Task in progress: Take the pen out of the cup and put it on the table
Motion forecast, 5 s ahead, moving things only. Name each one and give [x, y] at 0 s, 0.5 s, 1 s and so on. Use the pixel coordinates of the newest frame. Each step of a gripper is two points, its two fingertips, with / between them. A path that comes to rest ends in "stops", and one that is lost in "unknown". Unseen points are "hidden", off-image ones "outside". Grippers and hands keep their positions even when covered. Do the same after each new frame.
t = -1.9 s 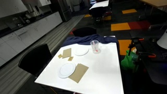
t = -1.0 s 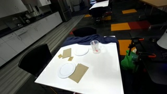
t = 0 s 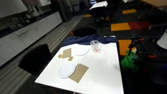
gripper: [109, 19]/[102, 22] [108, 25]/[100, 29] [105, 30]/[98, 34] [101, 34]/[95, 38] [99, 36]/[93, 40] [96, 39]/[92, 41] [96, 39]/[91, 42] [96, 38]/[91, 42] [95, 38]/[91, 41] [96, 39]/[92, 41] [96, 42]/[93, 44]

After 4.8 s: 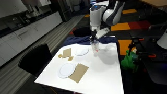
white marker pen with red cap: [95, 47] [95, 47] [95, 47] [95, 46] [94, 43] [93, 37] [91, 35] [92, 41] [96, 50] [98, 54] [100, 59]
gripper: [96, 41]/[93, 43] [96, 43]/[93, 45] [95, 44]/[92, 45] [94, 44]/[93, 45] [94, 40]/[92, 41] [93, 34]/[92, 35] [90, 31]/[89, 32] [90, 37]/[89, 38] [92, 47]/[92, 48] [94, 51]/[94, 53] [95, 56]/[95, 58]

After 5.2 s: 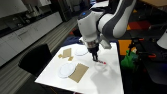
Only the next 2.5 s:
white marker pen with red cap: [100, 62] [100, 65] [100, 66] stops
gripper: [96, 60]/[96, 61] [96, 63]/[97, 65] [96, 64]/[96, 67] [95, 62]/[96, 69] [92, 57]/[93, 66] [92, 51]/[93, 59]

